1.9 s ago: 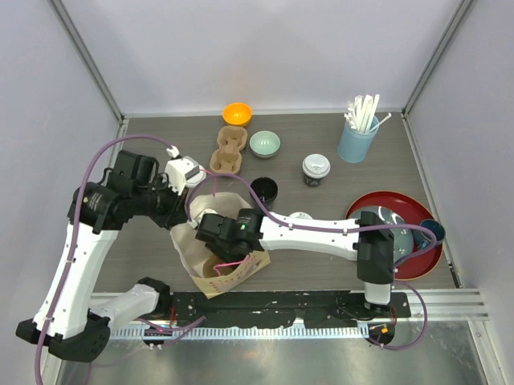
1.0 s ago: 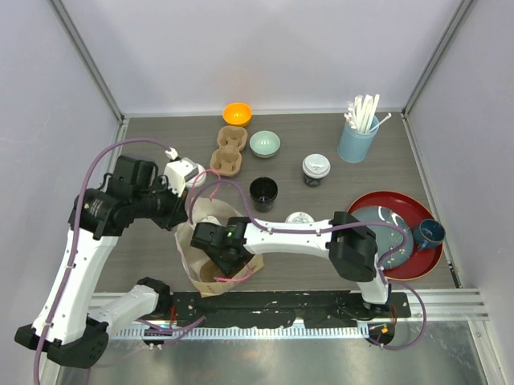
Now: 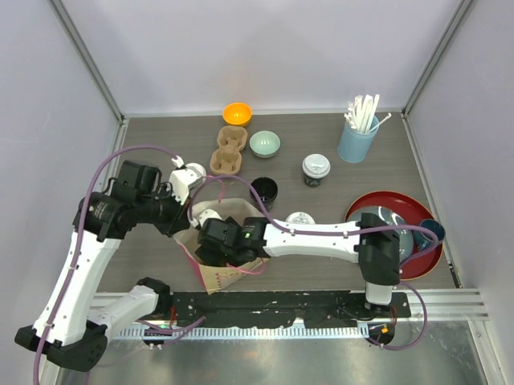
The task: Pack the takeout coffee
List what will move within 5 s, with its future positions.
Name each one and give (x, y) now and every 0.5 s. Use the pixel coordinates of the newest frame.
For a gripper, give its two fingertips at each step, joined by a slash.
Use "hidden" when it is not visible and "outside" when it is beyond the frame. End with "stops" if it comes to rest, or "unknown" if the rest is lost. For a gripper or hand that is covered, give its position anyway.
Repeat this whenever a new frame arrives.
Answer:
paper bag with pink handles: (221, 242) (217, 248) (217, 249) (217, 249) (215, 248) (210, 245) (209, 245) (209, 245) (207, 243) (207, 235) (211, 221)
brown cardboard cup carrier: hidden hidden (220, 258) (220, 258) (220, 258) (218, 256) (218, 256) (218, 256) (215, 254) (213, 246) (212, 233)
robot's left gripper: (190, 225)/(190, 225) (190, 225)/(191, 226) (191, 227)/(191, 227) (190, 226)/(190, 226) (185, 225)/(186, 225) (175, 219)/(175, 219) (166, 214)/(180, 224) (174, 191)/(188, 212) (183, 189)/(190, 205) (187, 204)/(188, 207) (183, 210)/(183, 211)
robot's right gripper: (220, 269)/(239, 248) (206, 255)/(226, 233) (198, 236)/(219, 212) (203, 215)/(225, 189) (294, 156)/(325, 148) (309, 177)/(330, 173) (327, 167)/(348, 170) (327, 161)/(342, 167) (323, 161)/(339, 165) (324, 164)/(339, 168) (323, 165)/(335, 168)

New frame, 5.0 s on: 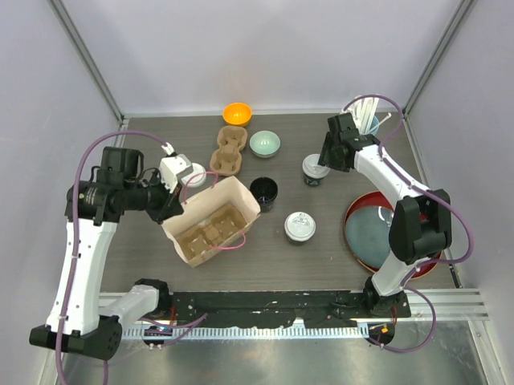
paper bag with pink handles: (211, 221) (211, 222) (211, 222) (212, 222) (212, 222) (212, 222) (214, 222) (216, 222) (219, 224) (219, 226) (218, 231)
brown cardboard cup carrier: (212, 233) (212, 233) (212, 233) (212, 233) (212, 233) (213, 233) (214, 233) (217, 236) (220, 238) (220, 241) (220, 243)
black coffee cup with white lid: (316, 169) (314, 169) (314, 169) (314, 170) (315, 171) (316, 172) (316, 166) (315, 153) (276, 159) (230, 195) (214, 216)
robot's right gripper: (323, 165)/(336, 168) (319, 169)/(329, 171) (324, 168)/(327, 169) (325, 167)/(326, 167) (326, 168)/(326, 168) (327, 167)/(327, 167) (327, 163)/(327, 163) (330, 151)/(330, 151) (295, 153)/(295, 153) (247, 183)/(247, 183) (225, 207)/(225, 207)

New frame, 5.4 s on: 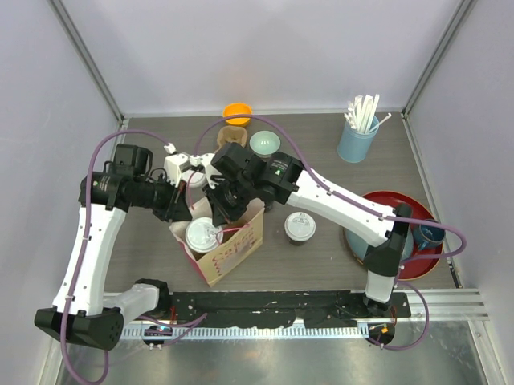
black coffee cup with white lid: (204, 237) (208, 247) (211, 253) (209, 256) (206, 256) (204, 255) (203, 256) (205, 258) stops
robot's right gripper: (216, 224)/(216, 224) (219, 238)/(219, 238) (221, 245)/(221, 245) (221, 249)/(221, 249) (219, 247)/(219, 247) (218, 246)/(218, 246) (216, 247)/(219, 243) (208, 250)/(218, 236) (201, 241)/(214, 224) (198, 220)/(213, 202) (205, 205)/(223, 186)

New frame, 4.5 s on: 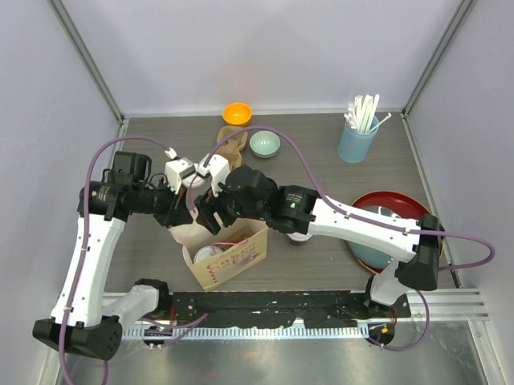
black lettered coffee cup with white lid: (300, 228) (300, 228) (300, 228) (300, 228) (300, 228) (300, 228) (300, 228) (295, 236) (290, 246) (288, 256) (296, 265)
robot's right gripper: (198, 220)/(213, 201) (206, 203)/(225, 183) (283, 169)/(314, 165) (313, 219)/(333, 217) (301, 212)/(316, 200) (299, 216)/(309, 200) (301, 217)/(308, 203) (299, 219)/(305, 208) (299, 221)/(302, 214) (304, 219)/(305, 217) (287, 243)/(296, 226)

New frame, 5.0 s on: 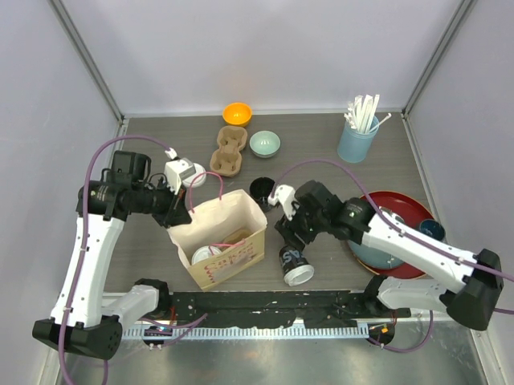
black lettered coffee cup with white lid: (296, 265) (296, 265) (295, 266) (287, 262) (279, 257) (277, 255) (274, 256) (274, 256) (273, 253) (274, 251) (281, 250)
robot's right gripper: (287, 242)/(296, 226) (302, 269)/(301, 246) (304, 281)/(300, 259) (296, 269)/(295, 256) (290, 267)/(290, 253) (284, 267)/(285, 244) (279, 273)/(274, 251) (276, 268)/(271, 250) (272, 263)/(268, 249) (273, 261)/(269, 250) (272, 258)/(270, 250)

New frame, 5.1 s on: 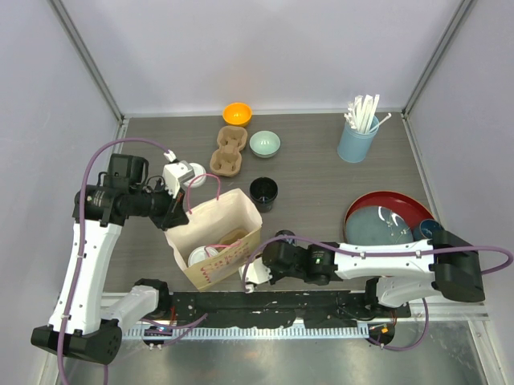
black lettered coffee cup with white lid: (282, 250) (287, 249) (292, 239) (287, 215) (272, 187) (236, 206) (224, 217) (224, 220) (223, 220) (225, 224) (227, 229)
robot's right gripper: (274, 258)/(272, 251) (280, 253)/(279, 247) (287, 234)/(288, 228) (290, 205)/(294, 200) (275, 162)/(279, 158) (230, 193)/(233, 190) (228, 202)/(232, 199) (222, 211)/(227, 208) (231, 208)/(236, 206) (230, 212)/(236, 211) (234, 216)/(239, 215)

